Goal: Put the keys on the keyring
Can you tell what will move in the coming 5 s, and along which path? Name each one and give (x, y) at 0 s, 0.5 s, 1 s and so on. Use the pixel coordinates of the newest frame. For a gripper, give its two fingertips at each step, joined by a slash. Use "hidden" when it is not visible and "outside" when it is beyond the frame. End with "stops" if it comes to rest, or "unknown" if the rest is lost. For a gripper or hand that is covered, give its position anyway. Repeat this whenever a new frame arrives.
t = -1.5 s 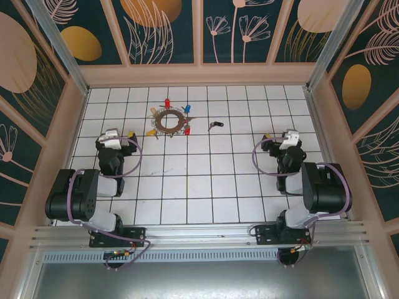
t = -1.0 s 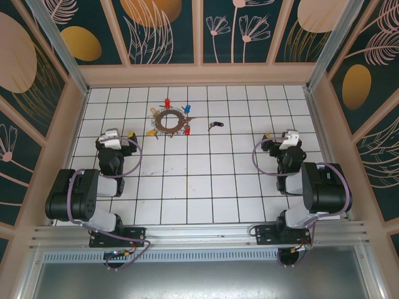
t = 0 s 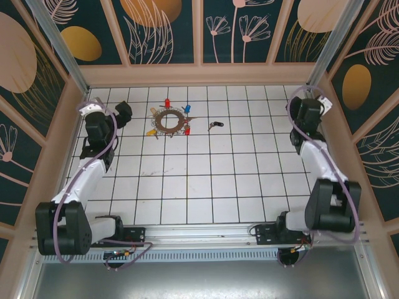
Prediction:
large metal keyring with colored tagged keys: (170, 121) (170, 121) (170, 121) (170, 121) (170, 121) (170, 121) (172, 124) (182, 136) (192, 149) (199, 159) (199, 159)
key with black tag: (216, 125) (216, 125) (216, 125) (215, 125) (215, 126) (222, 127) hidden hidden hidden (233, 152) (212, 179)
robot's left gripper: (104, 115)/(122, 104) (120, 128)/(138, 120) (129, 140)/(146, 133) (128, 142)/(145, 135) (128, 143)/(145, 135) (136, 144)/(152, 135) (166, 119)/(182, 113) (180, 127)/(195, 124) (203, 161)/(218, 159) (189, 135)/(201, 154) (203, 167)/(202, 179)
robot's right gripper: (297, 102)/(310, 114) (222, 120)/(233, 123) (214, 125)/(221, 126) (215, 123)/(219, 124) (218, 125)/(218, 125) (227, 130)/(227, 130) (248, 140)/(249, 140) (252, 138)/(252, 138) (249, 140)/(249, 139) (232, 154)/(232, 154) (212, 179)/(212, 179)

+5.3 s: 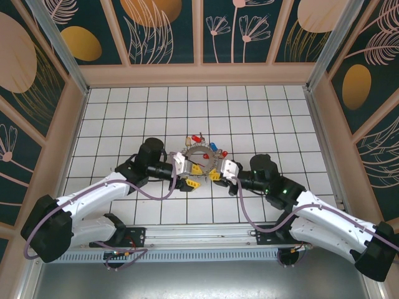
key with black tag: (209, 176) (206, 174) (206, 174) (204, 174) (203, 174) (202, 175) (204, 209) stops
robot's left gripper: (202, 174)/(200, 185) (202, 173)/(201, 183) (199, 170)/(200, 178) (200, 170)/(200, 176) (199, 170)/(200, 174) (196, 168)/(197, 182) (171, 145)/(184, 164) (154, 145)/(174, 153) (153, 147)/(173, 153) (155, 158)/(174, 159) (156, 156)/(175, 156)
robot's right gripper: (210, 175)/(210, 175) (206, 172)/(206, 172) (205, 172)/(206, 172) (204, 171)/(204, 171) (204, 171)/(204, 171) (204, 174)/(204, 174) (208, 204)/(208, 203) (211, 198)/(211, 195) (198, 170)/(203, 164) (201, 173)/(207, 171) (206, 170)/(206, 170)

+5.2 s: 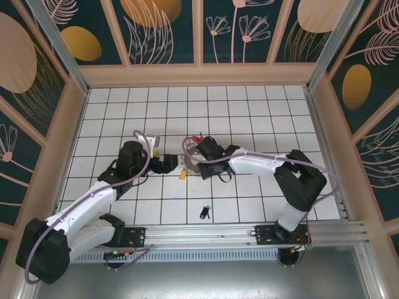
large metal keyring with colored tagged keys: (201, 159) (201, 164) (198, 170) (194, 174) (191, 176) (194, 175) (195, 175) (194, 176) stops
robot's left gripper: (159, 153)/(177, 157) (185, 146)/(188, 155) (190, 154)/(191, 163) (193, 157)/(194, 166) (193, 164)/(193, 164) (190, 162)/(190, 163) (190, 162)/(190, 162) (190, 163)/(190, 163) (190, 164)/(190, 164) (189, 160)/(189, 160) (189, 159)/(189, 160)
robot's right gripper: (206, 169)/(206, 169) (208, 154)/(208, 153) (200, 157)/(201, 157) (195, 161)/(195, 161) (194, 163)/(194, 163) (198, 166)/(199, 160) (197, 166)/(197, 162) (199, 167)/(200, 160) (196, 168)/(196, 164) (198, 165)/(198, 165) (198, 165)/(198, 165)

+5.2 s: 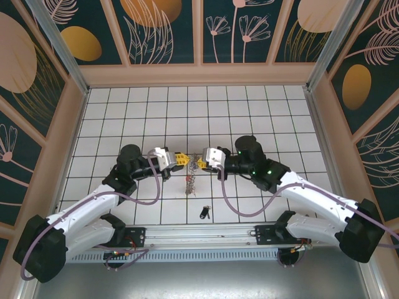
large metal keyring with colored tagged keys: (191, 173) (197, 176) (205, 179) stops
robot's left gripper: (189, 159)/(189, 159) (187, 155)/(189, 163) (189, 155)/(191, 164) (175, 144)/(186, 158) (172, 158)/(181, 170) (176, 159)/(184, 173) (176, 159)/(184, 173) (181, 161)/(187, 175) (177, 153)/(185, 166) (180, 163)/(186, 177) (181, 164)/(187, 178)
robot's right gripper: (199, 163)/(199, 163) (202, 159)/(202, 159) (202, 154)/(202, 154) (220, 172)/(222, 162) (222, 161)/(229, 160) (222, 191)/(228, 190) (220, 191)/(226, 190) (216, 179)/(221, 177) (220, 189)/(222, 181) (220, 174)/(225, 167) (223, 180)/(228, 172)

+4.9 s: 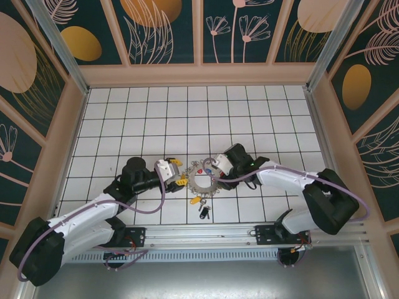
large metal keyring with colored tagged keys: (204, 178) (204, 178) (204, 178) (204, 178) (203, 176) (202, 175) (202, 174) (201, 173) (198, 175) (196, 175) (199, 173)
robot's left gripper: (182, 165)/(187, 179) (178, 163)/(185, 176) (179, 164)/(185, 177) (179, 164)/(185, 177) (179, 164)/(185, 177) (180, 162)/(186, 176) (188, 155)/(192, 170) (194, 152)/(196, 165) (197, 157)/(197, 171) (200, 159)/(199, 167) (201, 166)/(201, 167)
robot's right gripper: (221, 181)/(227, 173) (227, 168)/(233, 161) (221, 199)/(221, 191) (219, 196)/(220, 188) (219, 188)/(220, 184) (220, 185)/(220, 185) (217, 178)/(217, 178) (211, 169)/(211, 168) (207, 169)/(207, 168) stops

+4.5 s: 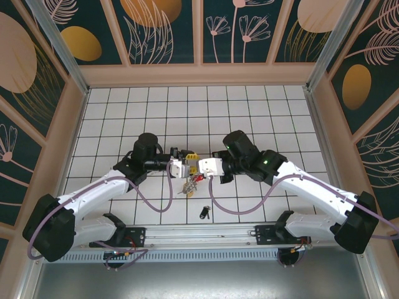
large metal keyring with colored tagged keys: (196, 175) (199, 173) (201, 170) stops
robot's left gripper: (200, 159)/(199, 167) (201, 166)/(201, 167) (201, 157)/(201, 158) (199, 154)/(199, 154) (196, 153)/(196, 154) (196, 156)/(196, 157) (196, 157)/(196, 158) (196, 154)/(196, 155) stops
robot's right gripper: (205, 170)/(205, 170) (205, 167)/(205, 167) (209, 159)/(209, 159) (209, 157)/(209, 157) (209, 160)/(209, 160) (210, 162)/(211, 155) (207, 165)/(207, 162) (212, 165)/(213, 155) (208, 167)/(207, 160) stops

